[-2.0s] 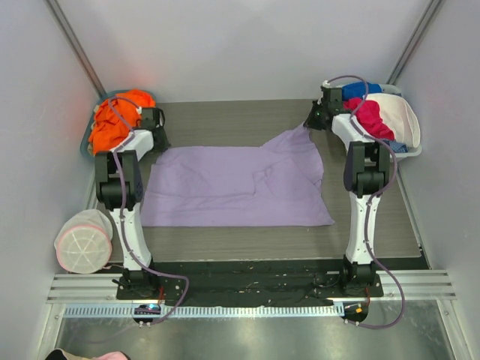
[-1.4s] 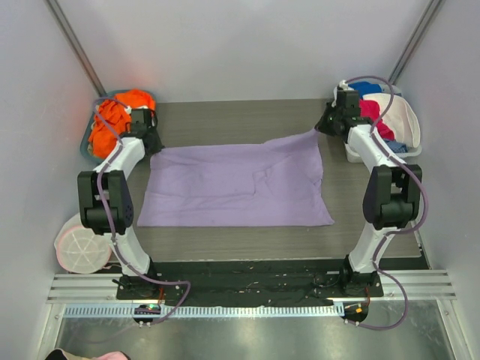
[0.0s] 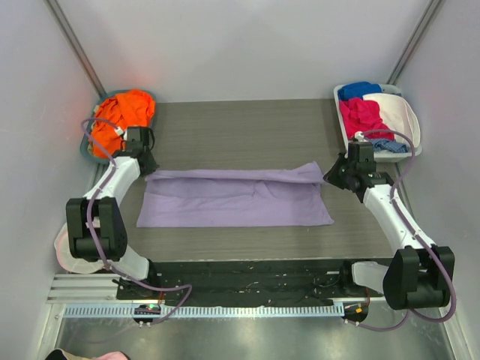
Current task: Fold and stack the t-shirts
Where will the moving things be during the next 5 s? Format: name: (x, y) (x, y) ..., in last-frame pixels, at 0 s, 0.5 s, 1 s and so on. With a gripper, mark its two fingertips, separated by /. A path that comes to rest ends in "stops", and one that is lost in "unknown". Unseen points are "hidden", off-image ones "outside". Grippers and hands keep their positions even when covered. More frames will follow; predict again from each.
robot's left gripper: (149, 171)/(149, 171) (149, 189)/(149, 189) (148, 197)/(154, 193) (141, 188)/(150, 179) (140, 186)/(150, 176) (143, 196)/(153, 186) (144, 200)/(154, 191) (144, 202)/(155, 193) stops
robot's right gripper: (327, 178)/(327, 178) (327, 185)/(327, 185) (325, 194)/(325, 194) (319, 201)/(328, 206) (313, 188)/(328, 196) (290, 167)/(303, 172) (275, 179)/(288, 181) (276, 187)/(289, 190) (277, 194)/(290, 196) (283, 199)/(285, 199) (283, 198)/(284, 198)

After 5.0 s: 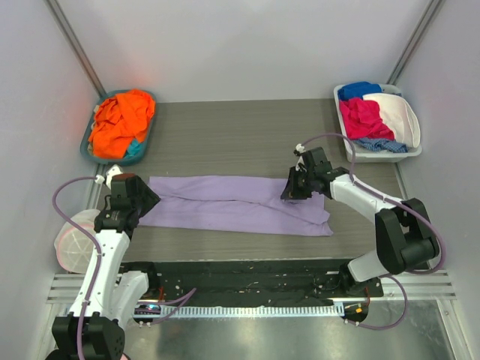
robot's left gripper: (146, 205)/(156, 195) (146, 207)/(157, 197) (147, 207)/(157, 198) (147, 207)/(158, 198) (155, 203)/(169, 193) (193, 207)/(217, 201) (231, 214)/(257, 218) (232, 219)/(257, 223) stops
robot's right gripper: (283, 197)/(283, 197) (277, 209)/(277, 209) (271, 215)/(275, 215) (270, 205)/(283, 206) (298, 178)/(313, 182) (311, 176)/(326, 181) (310, 174)/(325, 179) (309, 171)/(324, 176) (309, 175)/(321, 179) (315, 179)/(318, 180) (321, 172)/(321, 172)

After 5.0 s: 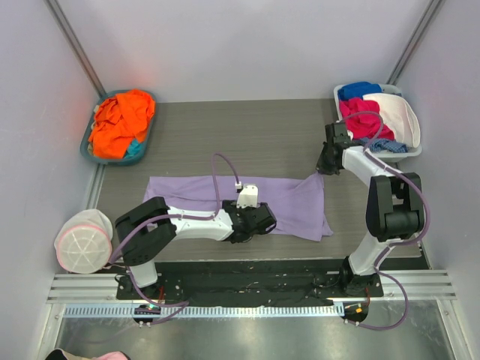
lavender t-shirt: (239, 205) (239, 205) (239, 205) (239, 205) (239, 204) (239, 204) (238, 206) (234, 205) (226, 191) (217, 177) (220, 165)
robot's left gripper: (231, 221)/(257, 223) (231, 222)/(257, 223) (231, 222)/(257, 223) (231, 222)/(257, 223) (231, 222)/(257, 223) (231, 222)/(256, 223) (224, 224)/(250, 227) (226, 215)/(253, 218) (205, 194)/(235, 193) (181, 195)/(211, 192) (176, 198)/(207, 194)
robot's right gripper: (321, 172)/(321, 172) (315, 164)/(324, 168) (315, 171)/(325, 175) (319, 176)/(319, 176) (320, 166)/(320, 166) (318, 164)/(327, 168) (316, 156)/(328, 160) (294, 190)/(306, 193) (283, 205)/(295, 208) (259, 164)/(271, 166) (256, 148)/(269, 147)

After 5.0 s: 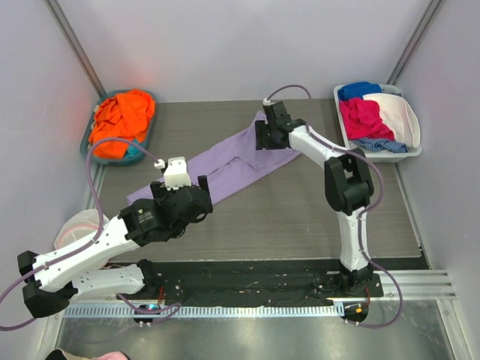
lavender t-shirt: (220, 165) (220, 165) (220, 165) (221, 168) (234, 195) (239, 198) (239, 198) (238, 198) (237, 196) (233, 187) (221, 179)
robot's left gripper: (176, 198)/(207, 195) (173, 200)/(203, 196) (163, 207)/(192, 201) (162, 208)/(192, 202) (163, 207)/(193, 202) (183, 179)/(209, 172) (223, 150)/(247, 152) (229, 149)/(251, 153) (244, 152)/(245, 152) (229, 143)/(229, 143) (195, 142)/(215, 135)
robot's right gripper: (256, 148)/(270, 148) (223, 188)/(237, 182) (200, 188)/(213, 181) (204, 201)/(218, 194) (238, 213)/(253, 206) (274, 193)/(296, 189) (286, 196)/(310, 194) (288, 201)/(311, 199) (289, 205)/(312, 203) (288, 207)/(311, 205) (275, 213)/(299, 211)

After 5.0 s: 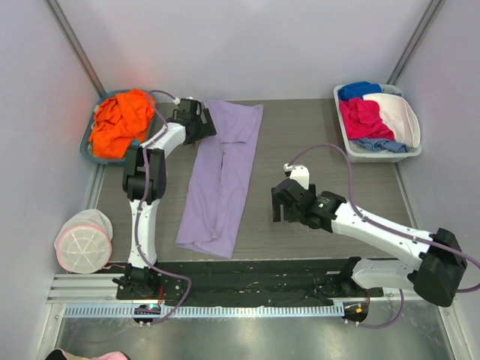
lavender t-shirt: (221, 179) (223, 180) (226, 181) (228, 181) (238, 182) stops
robot's left gripper: (195, 141)/(215, 133) (166, 130)/(189, 119) (156, 161)/(180, 149) (156, 170)/(180, 158) (183, 200)/(207, 193) (201, 232)/(222, 229) (214, 238)/(231, 236) (220, 236)/(235, 235) (226, 238)/(230, 238) (225, 237)/(225, 237) (214, 242)/(214, 242)
robot's right gripper: (277, 212)/(301, 210) (248, 221)/(270, 220) (222, 228)/(237, 226) (249, 229)/(250, 229) (268, 228)/(269, 228) stops

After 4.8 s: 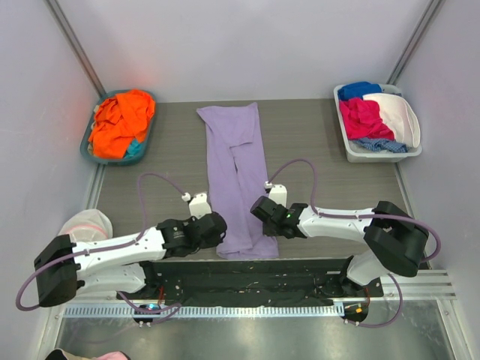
robot's left gripper: (219, 235)/(219, 235) (209, 248)/(209, 248) (201, 250)/(214, 247) (192, 231)/(214, 226) (181, 233)/(202, 225) (176, 236)/(197, 228) (173, 238)/(193, 229) (176, 233)/(197, 226) (197, 174)/(217, 167) (211, 157)/(226, 154) (209, 139)/(223, 136)
robot's right gripper: (268, 229)/(268, 229) (268, 229)/(268, 229) (271, 231)/(272, 231) (270, 198)/(287, 198) (262, 143)/(277, 144) (256, 138)/(270, 139) (257, 141)/(257, 141) (266, 140)/(266, 140) (271, 139)/(271, 139) stops

